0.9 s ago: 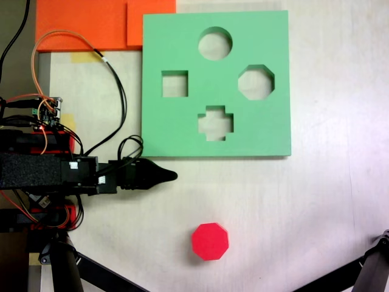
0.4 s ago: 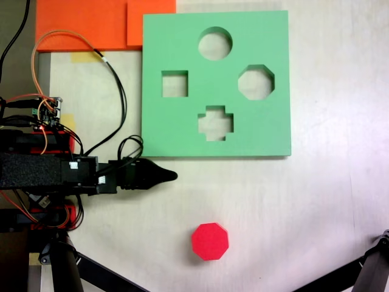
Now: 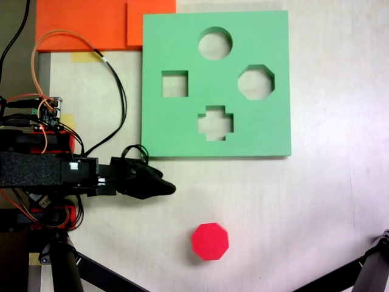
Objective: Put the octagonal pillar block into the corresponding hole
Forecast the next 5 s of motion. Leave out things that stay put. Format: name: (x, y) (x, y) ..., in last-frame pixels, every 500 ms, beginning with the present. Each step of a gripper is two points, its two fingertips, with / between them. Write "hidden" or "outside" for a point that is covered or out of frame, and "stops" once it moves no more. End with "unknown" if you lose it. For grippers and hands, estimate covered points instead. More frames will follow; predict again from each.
red octagonal pillar block: (210, 242) (210, 242) (210, 242) (210, 242) (210, 242) (211, 241) (214, 238) (216, 220) (238, 144) (246, 101) (250, 83)
black robot gripper: (162, 175)/(175, 189) (165, 170)/(160, 214) (171, 196)/(159, 240) (194, 210)/(183, 262) (211, 216)/(207, 272) (212, 222)/(208, 276) (214, 220)/(211, 259) (216, 200)/(212, 238) (234, 124)/(228, 162) (240, 80)/(234, 118) (248, 64)/(243, 103)

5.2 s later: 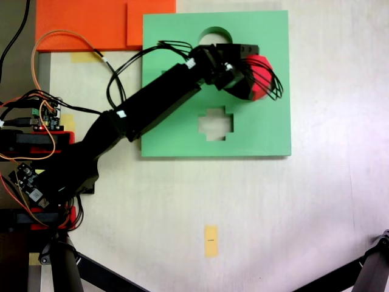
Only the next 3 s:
black robot gripper: (254, 60)/(249, 99) (256, 59)/(253, 98) (257, 59)/(257, 98) (246, 50)/(250, 104) (230, 38)/(239, 112) (238, 190)/(255, 205) (176, 184)/(179, 185)

